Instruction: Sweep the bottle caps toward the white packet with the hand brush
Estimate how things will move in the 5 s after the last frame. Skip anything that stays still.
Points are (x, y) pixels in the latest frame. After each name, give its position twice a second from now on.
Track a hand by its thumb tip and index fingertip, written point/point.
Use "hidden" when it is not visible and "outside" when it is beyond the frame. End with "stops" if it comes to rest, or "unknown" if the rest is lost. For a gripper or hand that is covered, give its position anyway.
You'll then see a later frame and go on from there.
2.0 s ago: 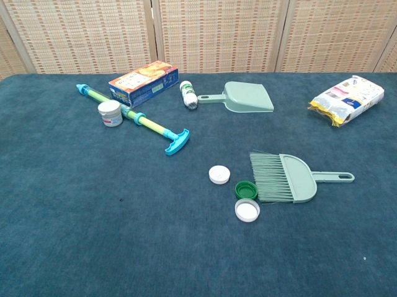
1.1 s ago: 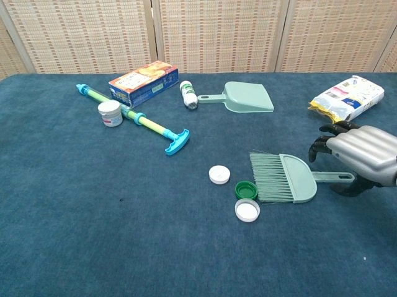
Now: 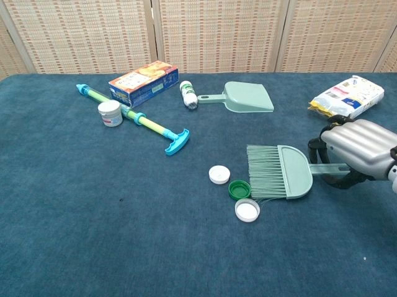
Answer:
mint green hand brush: (288, 171) (262, 156) (214, 174) (208, 174) (230, 170) (282, 161) (350, 145) (317, 136) (270, 167) (283, 182) (327, 158)
small white bottle cap: (219, 174) (219, 174) hidden hidden hidden hidden (280, 144) (280, 144) hidden hidden (280, 144)
green bottle cap: (239, 190) (239, 190) (239, 190) (239, 190) hidden hidden hidden hidden (335, 150) hidden hidden
large translucent white cap: (247, 210) (247, 210) (247, 210) (247, 210) (247, 210) (255, 213) (255, 213) (255, 213) (255, 213) hidden (298, 240)
silver five-fingered robot hand: (324, 176)/(314, 162) (300, 157)/(290, 143) (250, 154)/(235, 145) (234, 150)/(220, 142) (251, 148)/(237, 139) (301, 140)/(288, 131) (370, 124)/(357, 115) (347, 112)/(330, 103) (304, 137)/(284, 130) (310, 152)/(292, 143) (352, 131)/(335, 123)

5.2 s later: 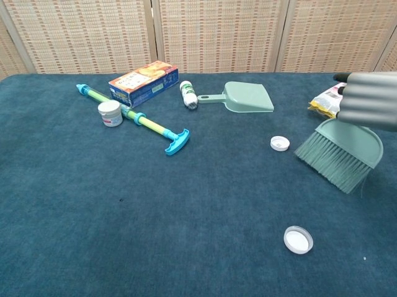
mint green hand brush: (344, 148) (292, 131) (319, 128) (329, 125) (289, 158) (281, 198) (301, 215) (320, 213) (344, 186) (365, 150) (351, 124)
small white bottle cap: (280, 144) hidden hidden hidden hidden hidden hidden (315, 137) stops
large translucent white cap: (298, 240) (298, 240) (298, 240) (298, 240) (298, 240) hidden hidden hidden hidden hidden (360, 154)
silver five-fingered robot hand: (368, 123)/(352, 115) (316, 109)/(302, 101) (339, 107)/(325, 99) (358, 102)/(342, 95) (321, 127)/(301, 120) (306, 162)/(284, 154) (317, 177)/(293, 178) (333, 177)/(308, 183) (356, 156)/(331, 157) (377, 124)/(357, 122) (373, 98)/(353, 93)

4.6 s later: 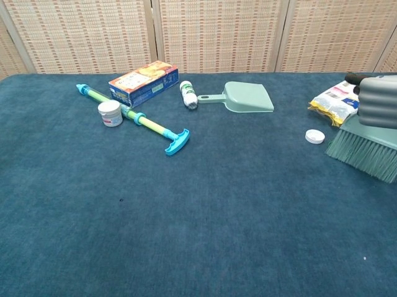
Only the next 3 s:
mint green hand brush: (369, 142) (347, 119) (337, 121) (333, 125) (333, 146) (335, 180) (332, 188)
large translucent white cap: hidden (360, 154) (360, 154) (366, 154) (369, 154) stops
silver five-fingered robot hand: (381, 118)/(362, 114) (372, 93)/(351, 87) (356, 100)/(340, 92) (366, 107)/(350, 98) (374, 138)/(359, 126) (382, 187)/(355, 156) (388, 199)/(342, 146)

